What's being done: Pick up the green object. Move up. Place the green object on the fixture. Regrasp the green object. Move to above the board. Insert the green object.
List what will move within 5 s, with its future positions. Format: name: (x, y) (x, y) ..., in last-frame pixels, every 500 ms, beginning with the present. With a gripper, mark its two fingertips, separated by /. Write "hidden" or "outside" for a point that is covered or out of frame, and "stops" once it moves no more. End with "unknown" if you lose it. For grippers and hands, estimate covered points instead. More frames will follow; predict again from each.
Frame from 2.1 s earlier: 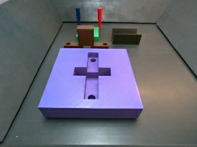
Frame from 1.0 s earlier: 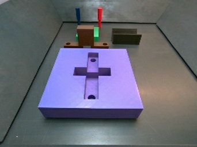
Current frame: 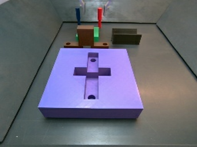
green U-shaped block: (87, 34) (87, 34) (87, 34) (87, 34) (88, 34) (88, 34) (87, 34) (87, 34) (93, 26) (98, 17) (106, 10)
gripper: (103, 15)/(84, 14) (104, 27)/(86, 26) (105, 35)/(87, 34) (105, 39)/(87, 39) (100, 40)/(92, 40) (99, 39)/(91, 39) (99, 40)/(91, 39) (99, 39)/(91, 39) (98, 29)/(90, 29) (110, 20)/(101, 20) (120, 11)/(111, 11)

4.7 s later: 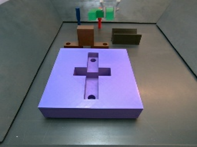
green U-shaped block: (101, 14) (109, 8) (116, 8) (120, 19) (124, 24) (126, 28) (127, 31) stops
gripper: (114, 16)/(105, 17) (123, 9)/(113, 10) (131, 6)/(121, 7) (134, 18)/(125, 18) (137, 22)/(128, 23) (140, 27)/(131, 27) (147, 27)/(126, 28) (153, 18)/(131, 20) (156, 17)/(134, 20) (156, 16)/(135, 19) (155, 14)/(134, 17)

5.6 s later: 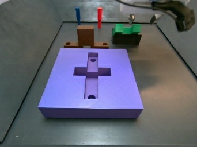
gripper: (151, 23)/(131, 23) (147, 28)/(128, 26) (145, 28)/(126, 26) (144, 29)/(126, 27) (145, 30)/(127, 29) (140, 29)/(132, 29) (141, 29)/(132, 29) (140, 28)/(131, 28) (141, 24)/(132, 23) outside outside

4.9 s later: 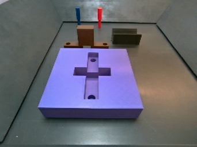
green U-shaped block: hidden hidden hidden hidden hidden (87, 7) (93, 29) (93, 47) (93, 53) (92, 56) (91, 59)
gripper: outside outside outside outside outside outside (118, 18)/(102, 18) (116, 40)/(101, 40) (115, 50)/(100, 50) (116, 50)/(101, 50) (112, 52)/(98, 52)

